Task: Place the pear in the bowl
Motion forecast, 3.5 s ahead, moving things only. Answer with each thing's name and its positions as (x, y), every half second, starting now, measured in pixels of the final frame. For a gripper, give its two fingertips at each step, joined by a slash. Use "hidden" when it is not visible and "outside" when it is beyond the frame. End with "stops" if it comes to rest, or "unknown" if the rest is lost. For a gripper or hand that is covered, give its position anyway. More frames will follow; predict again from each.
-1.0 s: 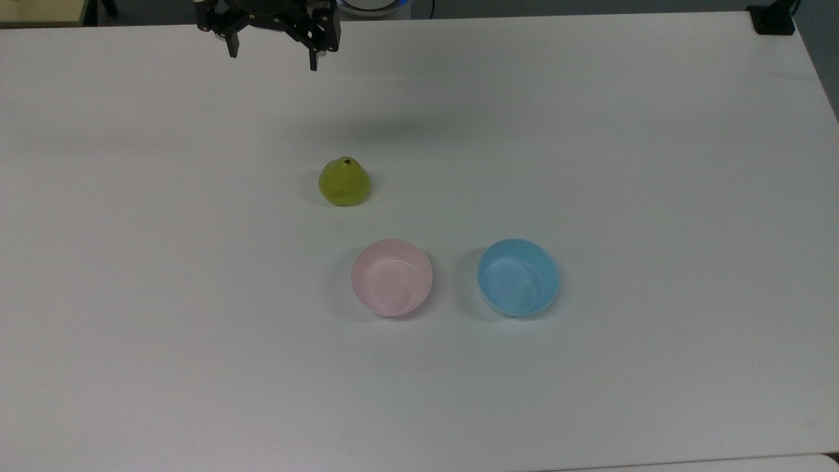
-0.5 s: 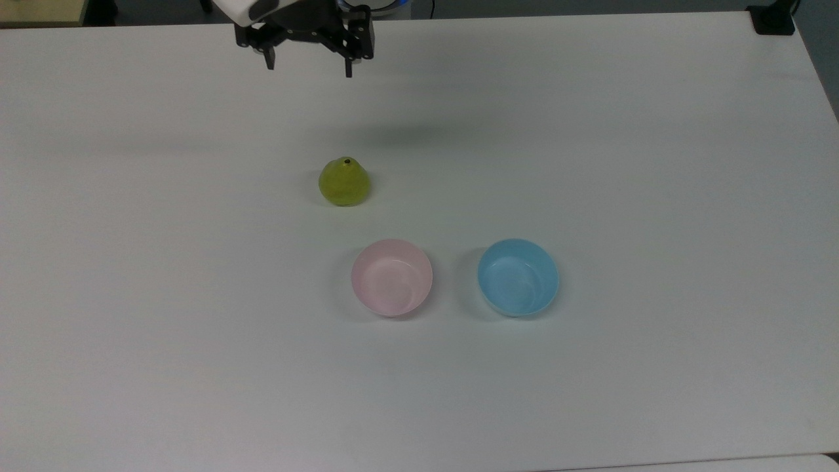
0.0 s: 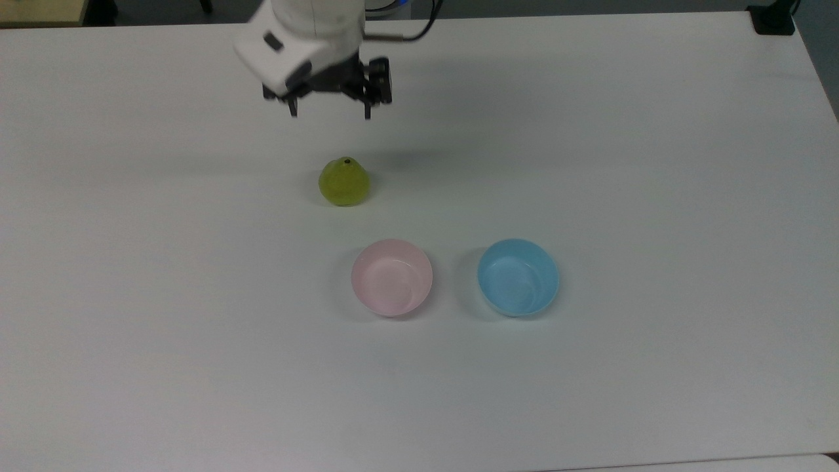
green pear: (345, 182) (345, 182) (344, 182) (348, 184) (366, 200) (380, 241) (388, 267) (388, 271)
black robot gripper: (294, 115)/(367, 119) (318, 170)/(385, 172) (319, 183)/(374, 179) (323, 184)/(373, 181) (338, 201)/(393, 197) (354, 239)/(407, 237) (351, 254)/(411, 255) (337, 246)/(406, 249)

